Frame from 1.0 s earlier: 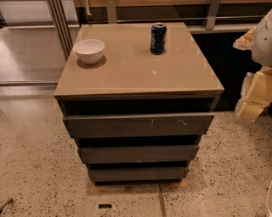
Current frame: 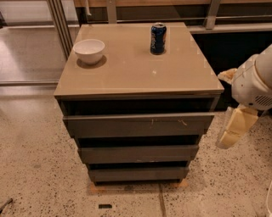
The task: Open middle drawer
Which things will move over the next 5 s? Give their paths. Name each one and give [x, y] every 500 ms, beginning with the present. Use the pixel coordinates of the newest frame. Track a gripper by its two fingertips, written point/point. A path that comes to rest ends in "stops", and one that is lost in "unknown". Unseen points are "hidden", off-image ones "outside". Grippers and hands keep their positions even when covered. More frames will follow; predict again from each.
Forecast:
robot gripper: [218, 77]/[221, 146] [204, 100]/[208, 163] [197, 113]/[202, 172] [189, 127]/[197, 182] [178, 138]/[185, 188] [172, 143]/[181, 191] [172, 144]/[182, 192] [171, 144]/[182, 190] [169, 144]/[179, 188] [166, 142]/[175, 185] [163, 141]/[170, 182]

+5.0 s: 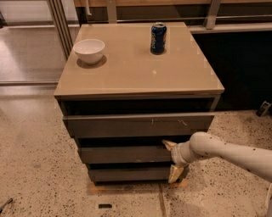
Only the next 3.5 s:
gray middle drawer: [139, 153] [139, 153] [139, 153] [139, 153] [139, 156] [139, 158] [139, 161] [139, 163]
robot gripper: [163, 141]/[170, 182] [160, 140]/[167, 180] [160, 139]/[166, 178] [161, 141]/[167, 181] [164, 145]/[171, 185] [167, 150]/[176, 189] [168, 156]/[181, 193] [170, 160]/[184, 199]

